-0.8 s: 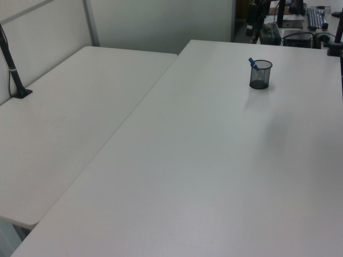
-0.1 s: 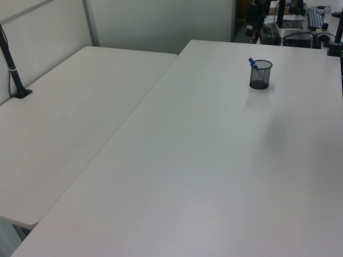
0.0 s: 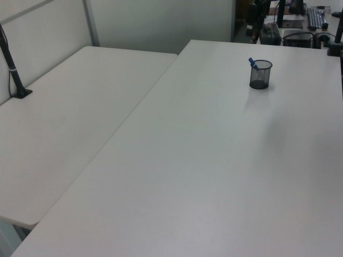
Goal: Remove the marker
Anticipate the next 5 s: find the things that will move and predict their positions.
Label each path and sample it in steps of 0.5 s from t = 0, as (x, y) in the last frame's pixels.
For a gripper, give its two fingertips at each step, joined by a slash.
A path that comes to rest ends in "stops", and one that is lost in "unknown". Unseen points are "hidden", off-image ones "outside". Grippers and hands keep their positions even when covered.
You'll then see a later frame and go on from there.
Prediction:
blue and white marker: (258, 72) (258, 72) (258, 72) (258, 72) (258, 72) (258, 72) (258, 72) (258, 71) (259, 60) (266, 46) (264, 69)
gripper: (258, 29)/(249, 36) (260, 28)/(251, 34) (264, 23)/(260, 32) (264, 24)/(257, 33) (259, 41)/(252, 50) (256, 51)/(250, 59) (254, 57)/(249, 64) (251, 61)/(250, 63) (251, 51)/(250, 53) (261, 22)/(259, 23) (253, 60)/(252, 62)

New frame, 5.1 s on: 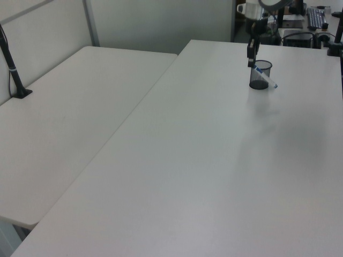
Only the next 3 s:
blue and white marker: (263, 75) (255, 93) (251, 97) (251, 102) stops
gripper: (252, 65)/(251, 67) (244, 84)/(243, 86) (238, 91)/(236, 93) (237, 96)/(235, 101) (239, 82)/(232, 91) (254, 44)/(246, 53) (275, 26)/(264, 32)

